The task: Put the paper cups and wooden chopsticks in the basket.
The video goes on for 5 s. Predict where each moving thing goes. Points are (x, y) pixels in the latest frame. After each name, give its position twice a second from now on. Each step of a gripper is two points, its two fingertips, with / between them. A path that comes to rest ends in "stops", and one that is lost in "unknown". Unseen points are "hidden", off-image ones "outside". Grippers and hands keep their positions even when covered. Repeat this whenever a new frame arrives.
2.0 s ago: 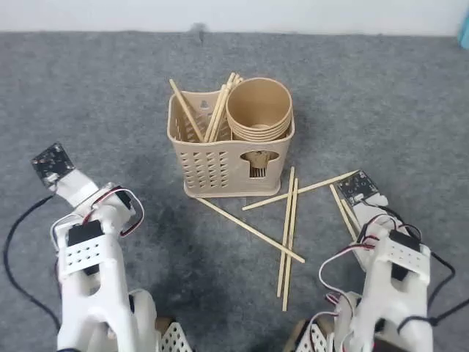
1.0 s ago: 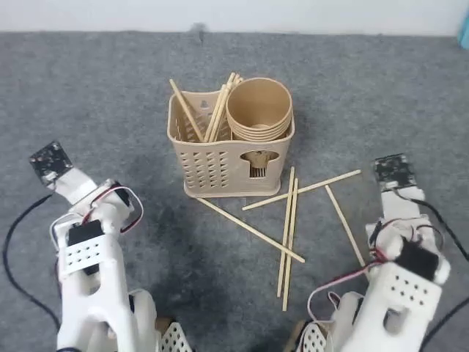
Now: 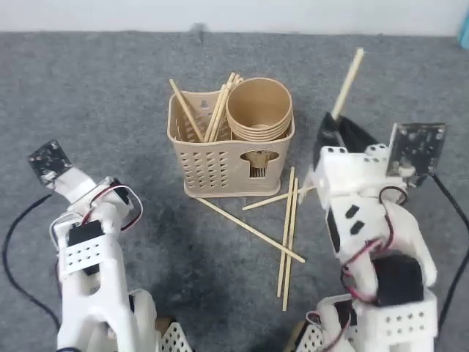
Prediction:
wooden chopstick: (331, 125) (276, 77) (218, 51) (207, 100) (218, 150) stops
wooden chopstick: hidden hidden hidden (353, 244) hidden hidden (353, 244) (353, 244) (349, 235) (345, 225) (336, 208)
left gripper: (114, 194)/(123, 191) (114, 194)/(123, 191) (114, 194)/(123, 191) (114, 194)/(123, 191) (114, 194)/(123, 191) (114, 194)/(123, 191) (116, 196)/(125, 193) (116, 196)/(125, 193) (119, 197)/(129, 194) (123, 197)/(132, 194) (126, 197)/(137, 194)
right gripper: (329, 113)/(339, 116) (270, 71)/(285, 73) (215, 33)/(229, 34) (200, 73)/(215, 66) (229, 110)/(245, 101) (326, 175)/(344, 172) (331, 201)/(349, 197) (327, 205)/(341, 199) (330, 192)/(342, 188) (333, 180)/(343, 177) (335, 163)/(344, 162)

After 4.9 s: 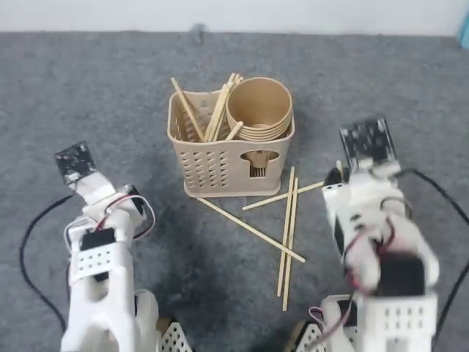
wooden chopstick: (341, 217) (312, 174) (287, 120) (224, 65) (215, 132) (219, 138) (219, 139) (219, 139) (219, 139) (219, 139) (218, 144)
wooden chopstick: (251, 230) (251, 230) (251, 230) (251, 230) (251, 230) (251, 230) (251, 230) (251, 230) (251, 230) (251, 230) (258, 247)
left gripper: (125, 198)/(136, 195) (129, 194)/(140, 192) (130, 191)/(143, 189) (130, 191)/(143, 189) (130, 191)/(143, 189) (137, 192)/(148, 189) (145, 200)/(157, 198) (155, 211)/(167, 209) (145, 208)/(156, 205) (139, 205)/(150, 202) (139, 205)/(150, 202)
right gripper: (336, 169)/(344, 169) (330, 137)/(343, 137) (327, 89)/(347, 89) (245, 0)/(259, 0) (200, 30)/(222, 25) (269, 137)/(292, 129) (285, 194)/(305, 186) (288, 239)/(303, 230) (273, 249)/(286, 238) (268, 247)/(276, 240) (281, 260)/(285, 255)

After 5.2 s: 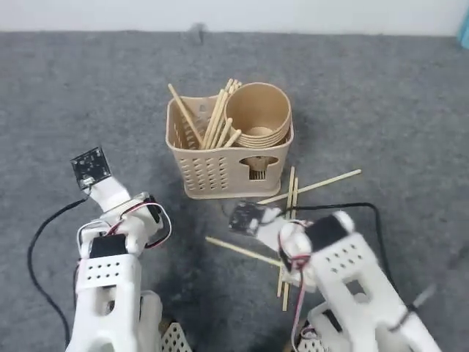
wooden chopstick: (263, 258) (341, 220) (375, 235) hidden hidden hidden (378, 238) (360, 194) (338, 148) (300, 99) (232, 54)
left gripper: (139, 205)/(150, 202) (139, 205)/(150, 202) (139, 205)/(150, 202) (139, 205)/(150, 202) (140, 205)/(151, 201) (141, 204)/(152, 201) (142, 204)/(153, 200) (141, 199)/(152, 195) (143, 197)/(154, 193) (152, 209)/(163, 208) (152, 209)/(163, 208)
right gripper: (288, 269)/(292, 264) (361, 251)/(366, 247) (378, 252)/(385, 249) (370, 240)/(385, 236) (366, 229)/(380, 225) (368, 225)/(379, 222) (370, 221)/(377, 219) (356, 175)/(365, 175) (336, 130)/(347, 132) (292, 92)/(307, 93) (226, 32)/(239, 29)

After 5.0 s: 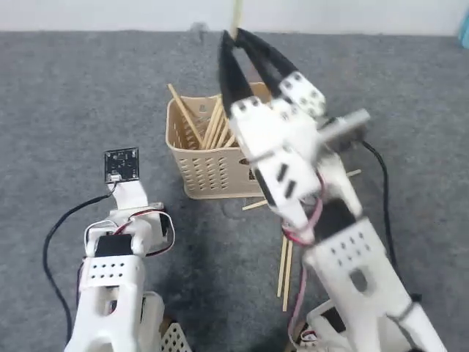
wooden chopstick: (232, 54) (213, 99) (218, 128) stops
right gripper: (226, 32)/(239, 29) (199, 45)/(218, 37) (226, 66)/(252, 57) (258, 112)/(282, 107) (278, 174)/(300, 171) (295, 224)/(313, 222) (294, 224)/(311, 222) (294, 224)/(308, 223) (291, 225)/(305, 224) (288, 227)/(301, 226) (293, 224)/(303, 224)

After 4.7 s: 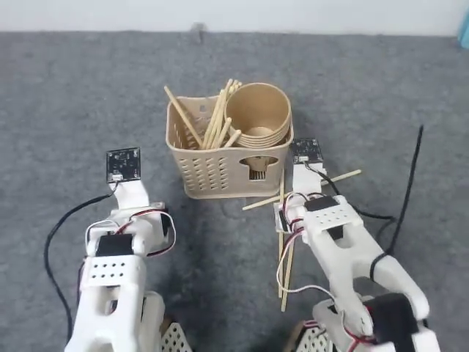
wooden chopstick: (292, 244) (300, 234) (298, 203) (282, 140) (265, 78) (214, 60) (205, 77) (199, 121) (191, 155) stops
left gripper: (152, 209)/(163, 208) (152, 209)/(163, 208) (150, 207)/(161, 206) (145, 202)/(156, 202) (140, 197)/(151, 197) (144, 190)/(155, 190) (145, 188)/(156, 188) (144, 188)/(155, 188) (145, 189)/(156, 189) (146, 193)/(157, 193) (148, 203)/(160, 202)
right gripper: (287, 227)/(299, 227) (297, 222)/(306, 222) (297, 191)/(305, 191) (281, 124)/(294, 123) (266, 56)/(282, 55) (210, 27)/(224, 26) (199, 45)/(213, 42) (220, 95)/(235, 89) (254, 164)/(268, 158) (278, 228)/(293, 224) (276, 234)/(291, 230)

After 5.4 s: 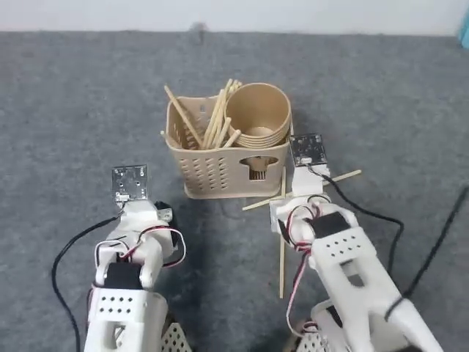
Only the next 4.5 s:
wooden chopstick: (283, 232) (293, 230) (303, 227) (314, 224) (327, 178) (311, 128) (273, 113) (233, 113) (198, 121) (186, 149)
left gripper: (147, 203)/(159, 202) (147, 203)/(159, 202) (147, 203)/(159, 202) (147, 203)/(159, 202) (146, 196)/(158, 193) stops
right gripper: (279, 227)/(293, 225) (290, 223)/(302, 222) (301, 220)/(310, 219) (312, 216)/(319, 216) (329, 161)/(338, 164) (310, 114)/(324, 116) (263, 90)/(280, 87) (215, 70)/(232, 61) (188, 55)/(204, 42) (234, 59)/(251, 51)

